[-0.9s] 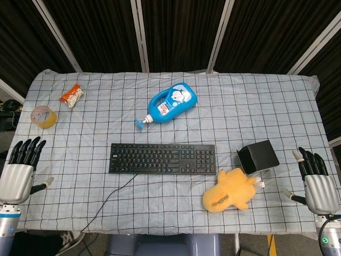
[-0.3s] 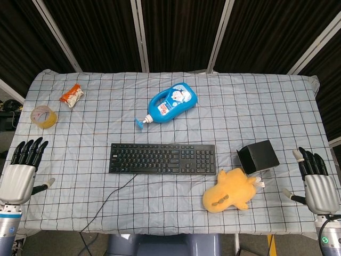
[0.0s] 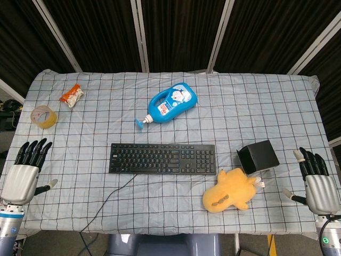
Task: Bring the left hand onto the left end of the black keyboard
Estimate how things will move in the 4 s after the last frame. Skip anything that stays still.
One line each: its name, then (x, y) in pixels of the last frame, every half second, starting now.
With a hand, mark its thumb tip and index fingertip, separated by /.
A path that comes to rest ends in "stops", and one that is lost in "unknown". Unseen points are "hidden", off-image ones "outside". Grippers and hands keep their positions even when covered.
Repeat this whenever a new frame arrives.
left robot hand: (56, 180)/(51, 143) (76, 177)/(86, 152) (96, 180)/(110, 163) (117, 186)/(128, 169) (119, 186)/(129, 171) (118, 186)/(128, 170) (118, 186)/(128, 170) (119, 184)/(129, 168) (121, 181)/(131, 165)

